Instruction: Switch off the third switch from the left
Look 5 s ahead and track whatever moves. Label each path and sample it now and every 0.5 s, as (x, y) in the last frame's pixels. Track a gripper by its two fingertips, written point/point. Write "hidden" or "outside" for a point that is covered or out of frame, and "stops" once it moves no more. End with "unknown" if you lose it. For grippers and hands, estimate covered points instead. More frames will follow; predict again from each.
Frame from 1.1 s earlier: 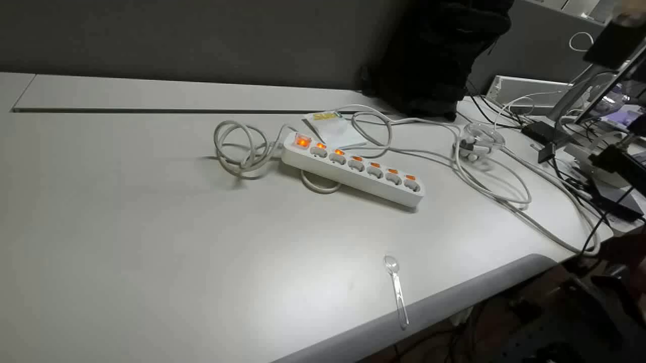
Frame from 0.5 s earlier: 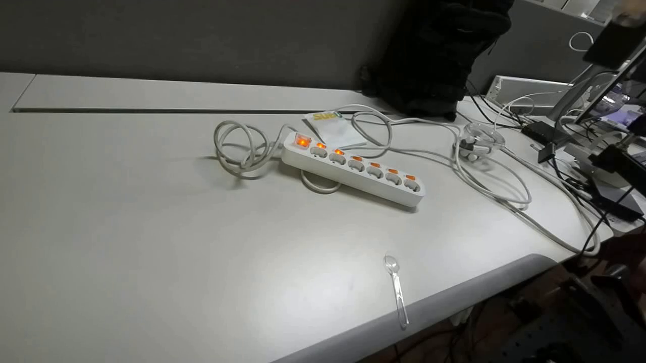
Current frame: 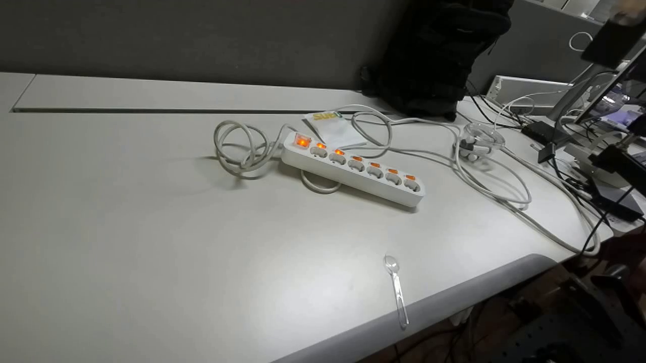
black robot gripper: (587, 57)/(609, 66) (517, 40)/(569, 58) (440, 69)/(480, 84) (412, 82)/(435, 90) (385, 96)/(390, 97) (363, 119)/(367, 120) (361, 119)/(365, 120) (355, 127)/(359, 128) (347, 136)/(351, 137) (340, 144)/(344, 145) (336, 145)/(340, 146)

